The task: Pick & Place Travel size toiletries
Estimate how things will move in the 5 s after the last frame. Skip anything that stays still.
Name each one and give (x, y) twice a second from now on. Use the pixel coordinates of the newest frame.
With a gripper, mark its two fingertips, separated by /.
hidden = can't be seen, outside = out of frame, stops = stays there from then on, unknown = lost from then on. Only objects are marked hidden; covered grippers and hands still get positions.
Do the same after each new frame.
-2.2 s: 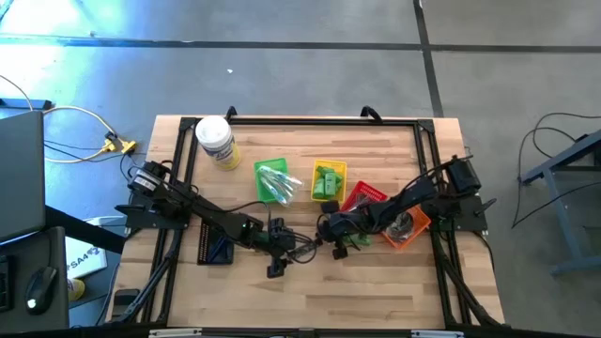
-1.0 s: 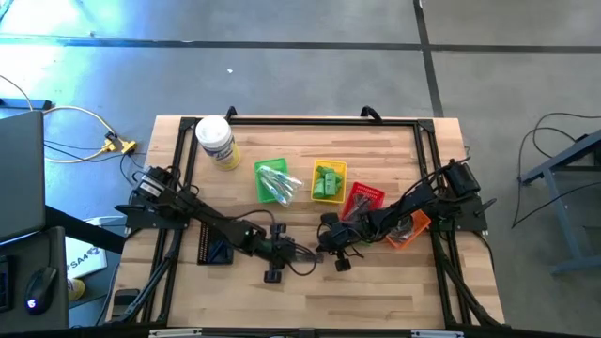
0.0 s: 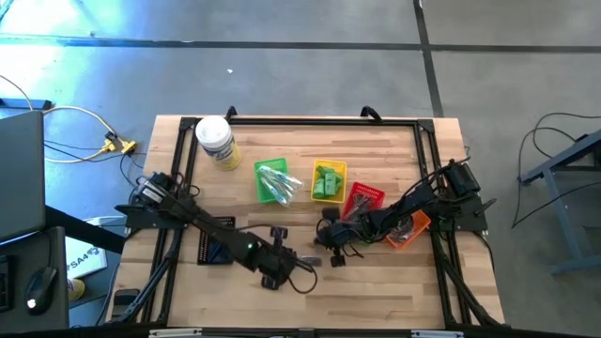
dark gray toiletry tube: (311, 261) (307, 256) (306, 255) (306, 255) (307, 255) (310, 254) (314, 253) (318, 254) (320, 255) (322, 255) (325, 255)
robot's left gripper: (289, 258)/(289, 258) (288, 251)/(288, 251) (287, 251)/(287, 251) (287, 261)/(286, 266) (285, 244)/(281, 261) (284, 247)/(282, 259) (286, 251)/(286, 253) (286, 249)/(286, 249) (288, 248)/(288, 249) (297, 250)/(293, 262) (297, 245)/(293, 258)
robot's right gripper: (313, 243)/(313, 243) (312, 242)/(312, 242) (313, 263)/(309, 252) (313, 259)/(310, 238) stops

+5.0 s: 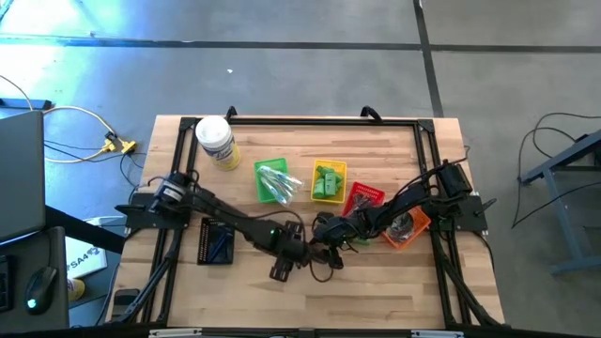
robot's left gripper: (297, 245)/(293, 258) (297, 248)/(297, 249) (294, 245)/(294, 245) (295, 243)/(295, 243) (293, 240)/(293, 240) (298, 244)/(294, 254) (299, 235)/(293, 250) (296, 237)/(291, 249) (293, 245)/(292, 245) (295, 238)/(295, 238) (297, 237)/(297, 237)

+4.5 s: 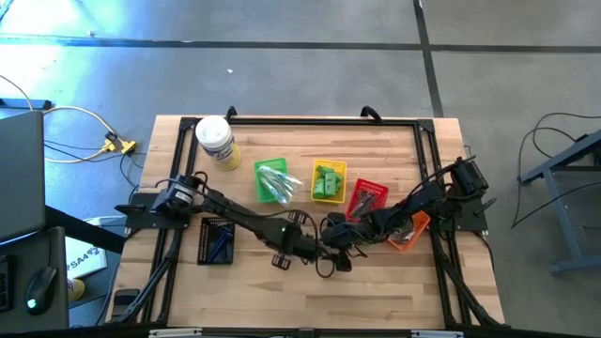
robot's left gripper: (295, 238)/(295, 238) (297, 237)/(297, 237) (290, 226)/(290, 226) (290, 232)/(289, 233) (290, 233)/(290, 234) (285, 228)/(285, 229) (284, 221)/(283, 222) (296, 235)/(296, 235) (298, 233)/(298, 233) (294, 247)/(294, 247) (295, 252)/(295, 252)
robot's right gripper: (321, 259)/(319, 242) (320, 259)/(318, 242) (317, 254)/(317, 238) (315, 252)/(316, 237) (314, 243)/(314, 233) (315, 240)/(315, 240) (316, 246)/(316, 246) (320, 247)/(320, 247) (321, 258)/(321, 257) stops

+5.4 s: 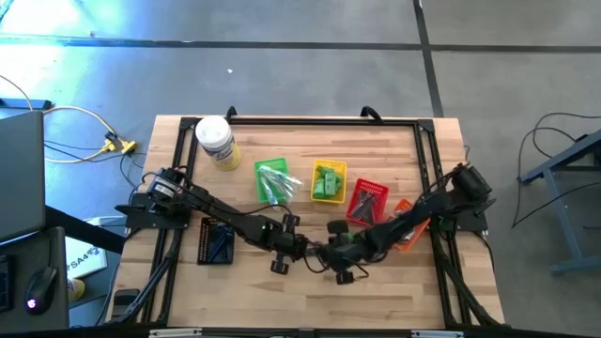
robot's left gripper: (296, 251)/(296, 251) (299, 251)/(299, 251) (299, 252)/(299, 252) (298, 252)/(298, 252) (298, 252)/(298, 252) (295, 248)/(295, 248) (283, 247)/(283, 247) (285, 260)/(285, 260) stops
robot's right gripper: (324, 259)/(323, 252) (326, 255)/(323, 240) (324, 254)/(323, 248) (322, 250)/(322, 250) (323, 248)/(323, 248) (325, 244)/(325, 244) (339, 236)/(339, 236) (369, 200)/(369, 200) (386, 199)/(386, 199) (373, 193)/(373, 193) (367, 205)/(370, 196)

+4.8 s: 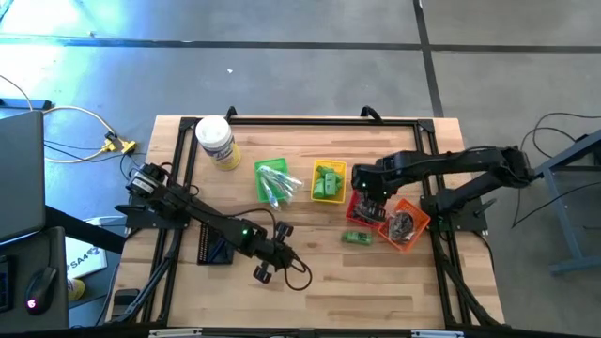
robot's left gripper: (289, 257)/(289, 257) (289, 257)/(289, 258) (289, 258)/(289, 258) (285, 256)/(285, 256) (286, 257)/(286, 257) (286, 257)/(286, 257) (285, 258)/(285, 258) (294, 259)/(294, 259) (314, 252)/(314, 252) (336, 243)/(336, 244) (350, 235)/(346, 249)
robot's right gripper: (370, 199)/(370, 198) (367, 217)/(373, 199) (370, 214)/(372, 204) (373, 208)/(374, 202) (371, 206)/(373, 199) (368, 202)/(371, 200) (363, 197)/(363, 197) (348, 205)/(348, 205) (352, 235)/(352, 235) (368, 219)/(368, 219) (367, 220)/(367, 220)

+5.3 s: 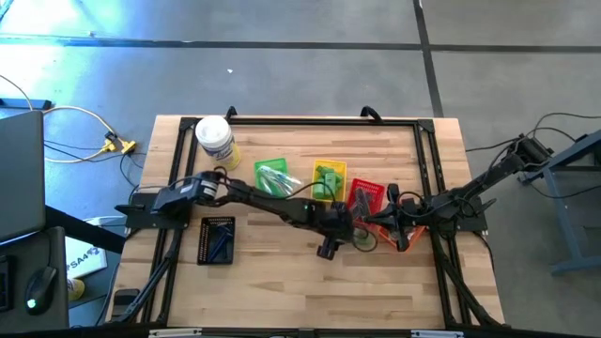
green toiletry bottle: (357, 238) (361, 237) (358, 242) (356, 247) (351, 248) (341, 221) (328, 188) (327, 177) (326, 177) (330, 182) (330, 182)
robot's left gripper: (349, 229)/(345, 244) (349, 228)/(345, 242) (349, 231)/(346, 242) (346, 238)/(344, 243) (337, 242)/(335, 247) (326, 217)/(326, 223) (308, 175)/(306, 180) (315, 164)/(311, 167) (319, 166)/(315, 168) (327, 159)/(316, 170) (320, 150)/(310, 164)
robot's right gripper: (367, 219)/(367, 219) (366, 217)/(366, 217) (366, 216)/(366, 216) (366, 216)/(366, 216) (365, 225)/(365, 225) (363, 231)/(363, 231) (362, 226)/(362, 226) (362, 225)/(362, 225) (362, 224)/(362, 224) (362, 219)/(362, 219) (362, 219)/(362, 219)

